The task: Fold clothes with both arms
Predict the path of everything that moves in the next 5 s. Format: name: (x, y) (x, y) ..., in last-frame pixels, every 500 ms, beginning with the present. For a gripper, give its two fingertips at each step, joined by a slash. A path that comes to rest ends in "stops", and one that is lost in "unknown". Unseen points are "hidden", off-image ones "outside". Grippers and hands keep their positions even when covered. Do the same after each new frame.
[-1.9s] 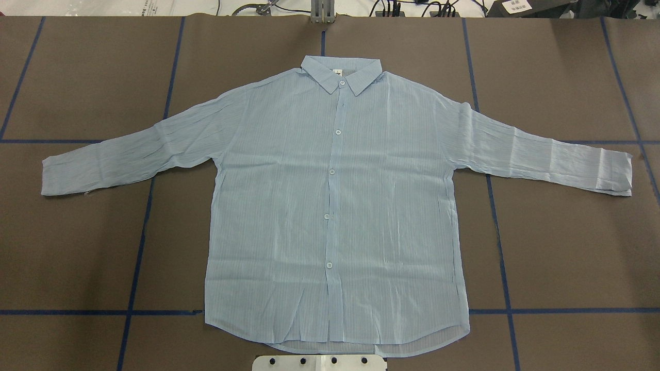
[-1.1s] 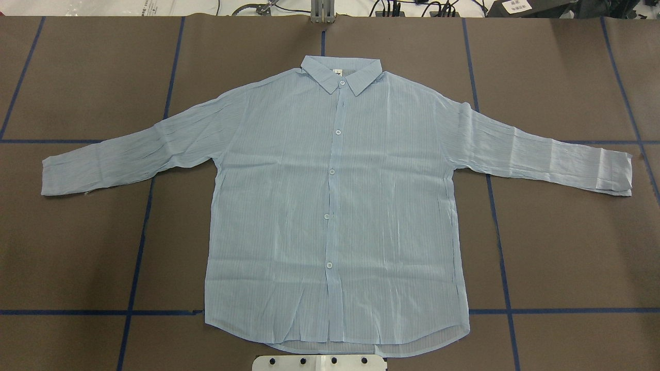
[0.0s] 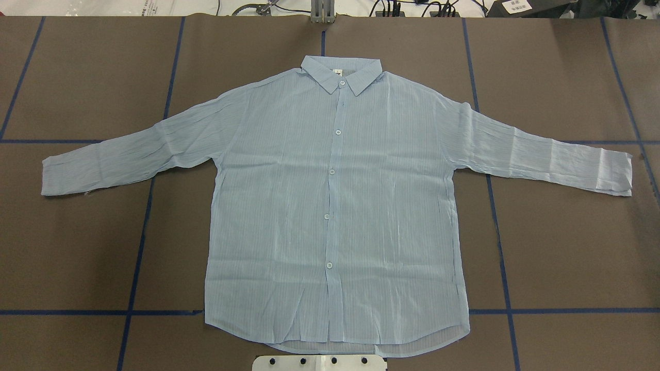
robot's right gripper: outside (619, 159)/(652, 158) (614, 168)/(646, 168) (615, 173)/(639, 173) (619, 173)/(631, 173) (624, 173)/(624, 173) (614, 172)/(634, 172) (614, 175)/(633, 175) (616, 177)/(628, 177) (618, 171)/(619, 171) (586, 130)/(586, 130)

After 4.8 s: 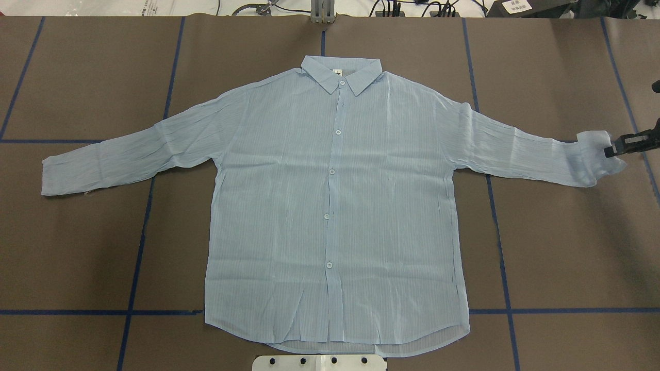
light blue shirt: (335, 202) (326, 203) (318, 205) stops
robot's left gripper: outside outside outside outside outside outside outside (11, 155)/(45, 146) (29, 184)/(59, 174) (31, 192)/(58, 183) (34, 193)/(56, 186)
robot's right gripper: (606, 152)/(606, 152) (529, 86)/(529, 86) (397, 56)/(397, 56) (316, 94)/(316, 94) (277, 103)/(282, 103) (243, 103)/(277, 103) (281, 108)/(320, 109) (357, 102)/(399, 98) (421, 107)/(464, 100) (433, 111)/(475, 104) (434, 111)/(476, 105)

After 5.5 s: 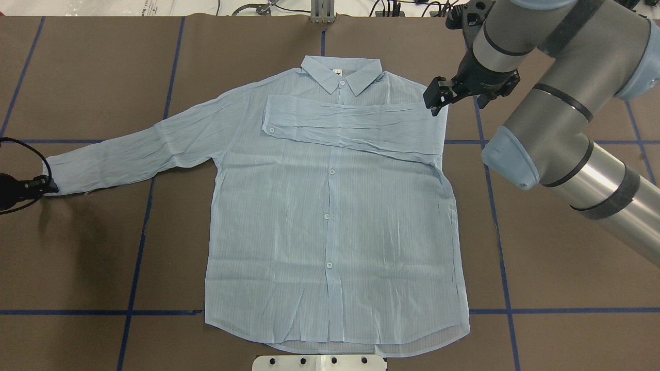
light blue shirt: (316, 206) (316, 206) (316, 206) (316, 206) (319, 206) (324, 206) (330, 208) (336, 209) stops
robot's left gripper: (35, 194)/(55, 188) (37, 195)/(55, 189) (45, 192)/(51, 190) (56, 185)/(56, 185) (73, 150)/(73, 150) (129, 86)/(130, 86) (205, 56)/(205, 56) (265, 47)/(265, 46) (297, 74)/(297, 74) (353, 120)/(353, 120) (392, 148)/(400, 137)
robot's right gripper: (435, 112)/(477, 105) (435, 112)/(478, 105) (435, 112)/(478, 105) (446, 113)/(488, 106) (495, 126)/(537, 118) (556, 138)/(598, 127) (577, 142)/(619, 134) (581, 146)/(623, 137) (582, 147)/(624, 139) (579, 146)/(620, 138) (574, 142)/(613, 133)

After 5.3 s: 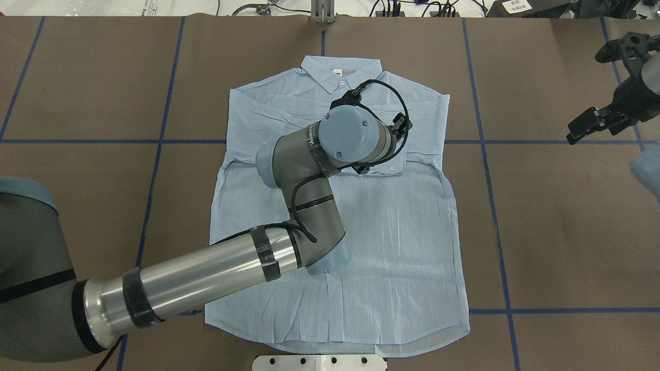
robot's left gripper: (374, 159)/(399, 136) (333, 174)/(366, 153) (270, 191)/(311, 176) (260, 198)/(304, 182) stops
robot's right gripper: (568, 140)/(607, 132) (527, 151)/(565, 148) (491, 207)/(527, 208) (459, 276)/(497, 279) (451, 310)/(490, 311) (443, 326)/(484, 326) (438, 333)/(479, 333) (444, 329)/(481, 331) (451, 319)/(484, 321) stops

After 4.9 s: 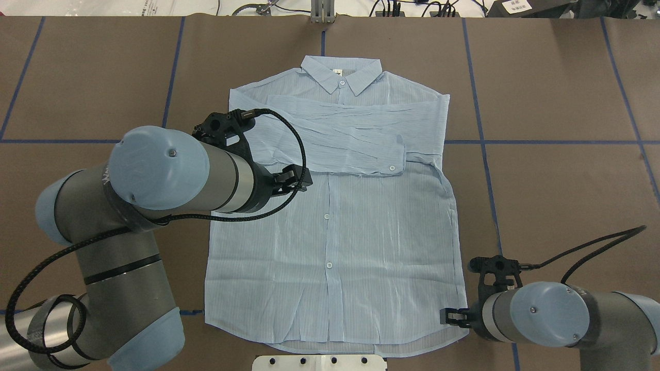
robot's left gripper: (259, 200)/(302, 185) (259, 201)/(302, 186) (259, 201)/(302, 186) (256, 203)/(299, 188) (224, 236)/(264, 224) (192, 281)/(228, 268) (193, 308)/(226, 296) (201, 312)/(228, 303) (200, 311)/(226, 303) stops
robot's right gripper: (449, 318)/(482, 321) (452, 319)/(481, 321) (459, 319)/(471, 320) (462, 317)/(462, 317) (453, 307)/(453, 307) (449, 305)/(449, 305) (449, 305)/(449, 305) (449, 303)/(449, 303) stops

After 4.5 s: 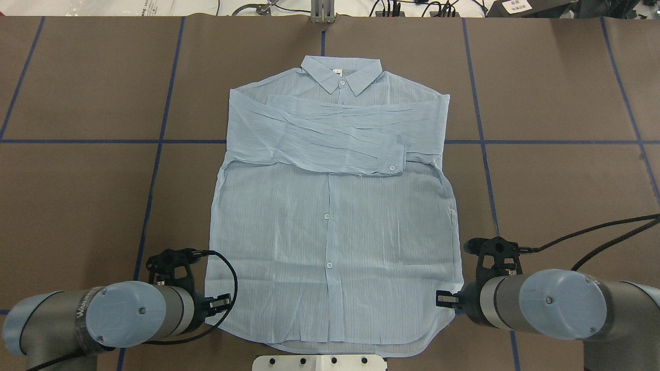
light blue shirt: (336, 210) (336, 210) (335, 209) (335, 208) (334, 203) (334, 192) (334, 182) (335, 160) (336, 151) (336, 144) (336, 139)
robot's left gripper: (201, 310)/(224, 305) (201, 310)/(222, 305) (207, 310)/(221, 306) (216, 307)/(216, 307) (214, 292)/(214, 292) (205, 268)/(206, 268) (201, 256)/(202, 256) (192, 221)/(192, 221) (207, 188)/(207, 188) (206, 146)/(206, 146) (224, 107)/(224, 107)
robot's right gripper: (449, 301)/(449, 301) (450, 299)/(450, 299) (451, 297)/(451, 297) (449, 291)/(449, 291) (447, 269)/(447, 269) (447, 253)/(447, 253) (452, 243)/(452, 243) (463, 203)/(463, 203) (450, 154)/(450, 154) (464, 125)/(464, 125) (456, 105)/(456, 105)

